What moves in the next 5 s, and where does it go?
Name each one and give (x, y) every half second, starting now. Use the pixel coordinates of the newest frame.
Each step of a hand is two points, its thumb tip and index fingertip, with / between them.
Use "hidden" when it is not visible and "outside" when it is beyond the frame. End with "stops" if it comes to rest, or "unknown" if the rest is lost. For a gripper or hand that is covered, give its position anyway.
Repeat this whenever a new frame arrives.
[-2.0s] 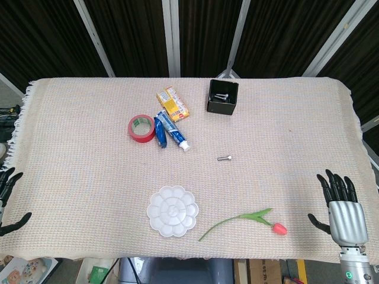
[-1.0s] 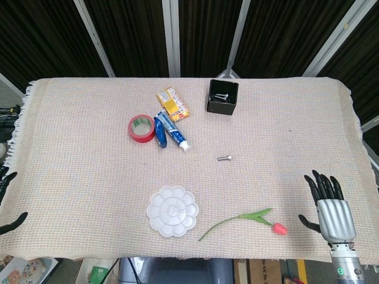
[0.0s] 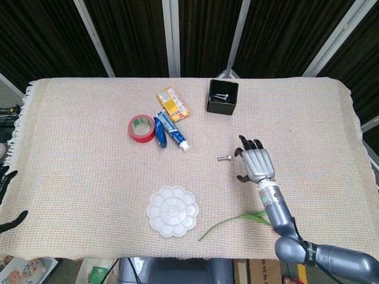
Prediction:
right robot hand: (237, 176)/(235, 155) (228, 168)/(227, 154) (225, 165)/(224, 154) (220, 164)/(220, 154) (220, 164)/(221, 156) (220, 161)/(220, 156) (220, 160)/(220, 156) (219, 160)/(220, 157) (219, 159)/(220, 157) (219, 159)/(220, 157) (218, 155)/(219, 151)

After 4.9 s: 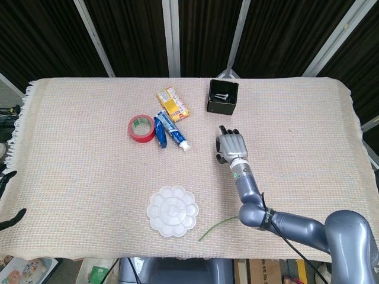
silver bolt: (223, 153) (223, 152) (217, 146) (218, 149) (219, 152) (220, 152) (222, 152) stops
left robot hand: (25, 209)/(17, 172) (26, 210)/(18, 172) (27, 210)/(19, 173) (28, 210)/(21, 173) (29, 210)/(22, 173) (29, 210)/(22, 174) (30, 210)/(23, 174) (30, 211)/(23, 175) (29, 210)/(23, 174) (31, 211)/(24, 174) (32, 212)/(26, 175)
right robot hand: (218, 155)/(218, 151) (219, 153)/(220, 149) (214, 147)/(216, 143) (216, 151)/(217, 146) (217, 153)/(218, 149) (218, 154)/(220, 150) (220, 154)/(221, 150) (222, 155)/(222, 150) (225, 156)/(224, 143) (261, 160)/(261, 135) (286, 190)/(285, 158)

